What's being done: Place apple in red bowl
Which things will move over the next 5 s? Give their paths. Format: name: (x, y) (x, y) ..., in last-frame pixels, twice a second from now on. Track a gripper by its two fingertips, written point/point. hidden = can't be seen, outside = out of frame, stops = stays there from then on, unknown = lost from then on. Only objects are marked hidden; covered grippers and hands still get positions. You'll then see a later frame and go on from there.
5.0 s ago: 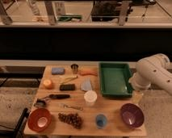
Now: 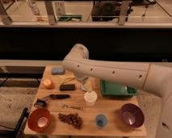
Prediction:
robot's right gripper: (89, 90)/(78, 76) (85, 89)/(74, 75) (83, 87)/(71, 74) (79, 86)/(68, 73) (76, 85)/(64, 72) (73, 84)/(61, 72) (70, 82)/(58, 70) (66, 81)/(54, 69) (64, 80)/(53, 68) (60, 82)/(49, 70) (56, 83)/(45, 71)

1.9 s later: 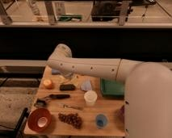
robot's right gripper: (76, 85)/(65, 73) (74, 84)/(62, 72) (71, 83)/(59, 70) (67, 82)/(55, 69) (65, 80)/(53, 68) (60, 82)/(49, 69) (56, 83)/(45, 70) (55, 84)/(45, 71) (52, 84)/(41, 72) (50, 86)/(38, 75) (51, 86)/(39, 75)

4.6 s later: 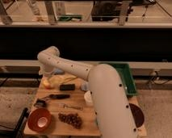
red-yellow apple: (48, 84) (49, 84) (49, 84) (49, 84) (50, 84) (50, 84) (51, 84) (51, 85) (53, 85) (52, 85) (47, 84)
robot's right gripper: (51, 86)/(39, 75) (51, 86)/(39, 75) (51, 87)/(39, 78) (52, 87)/(42, 78) (51, 85)/(46, 81) (51, 85)/(47, 82) (53, 84)/(49, 82) (53, 85)/(49, 81) (54, 83)/(52, 82) (56, 86)/(49, 80) (48, 85)/(43, 81)

